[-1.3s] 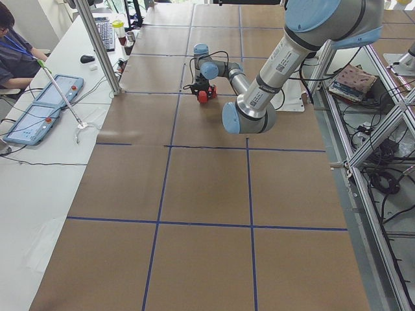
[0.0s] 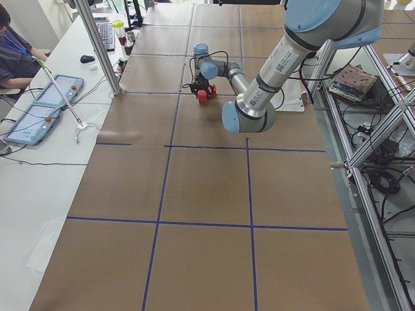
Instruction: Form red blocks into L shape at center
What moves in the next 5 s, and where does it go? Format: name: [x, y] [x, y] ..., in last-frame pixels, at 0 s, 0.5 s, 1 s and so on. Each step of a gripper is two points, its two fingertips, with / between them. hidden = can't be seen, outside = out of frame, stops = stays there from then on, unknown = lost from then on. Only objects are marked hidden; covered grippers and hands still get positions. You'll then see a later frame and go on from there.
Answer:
robot's left gripper: [207, 100]/[198, 99] [210, 97]/[196, 95] [210, 94]/[196, 91] [206, 112]/[196, 103] [192, 143]/[190, 129] [181, 185]/[186, 167] [190, 220]/[196, 198] [198, 222]/[202, 200] [196, 218]/[200, 196] stops

